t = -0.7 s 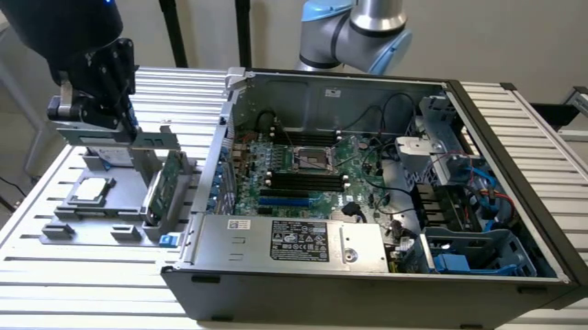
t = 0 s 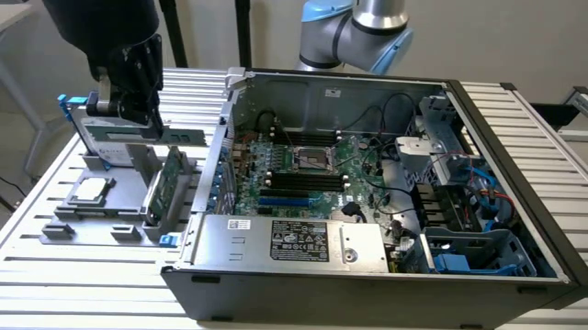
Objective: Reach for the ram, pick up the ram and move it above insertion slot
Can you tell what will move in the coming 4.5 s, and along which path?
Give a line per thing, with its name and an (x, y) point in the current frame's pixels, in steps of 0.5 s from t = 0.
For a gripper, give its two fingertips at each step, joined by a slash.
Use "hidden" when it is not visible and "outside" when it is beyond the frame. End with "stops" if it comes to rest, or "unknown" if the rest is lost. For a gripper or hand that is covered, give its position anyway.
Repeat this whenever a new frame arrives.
green RAM stick: (146, 137) (166, 135) (185, 133) (206, 132) (226, 131) (245, 129) (262, 126) (276, 122) (288, 118) (300, 115)
gripper: (176, 133)/(176, 135) (197, 133)/(197, 135) (217, 132)/(216, 134) (236, 131)/(236, 133) (255, 130)/(255, 132) (274, 128)/(274, 130) (289, 125)/(289, 126) (301, 121)/(301, 123) (313, 117)/(313, 118) (324, 114)/(324, 115)

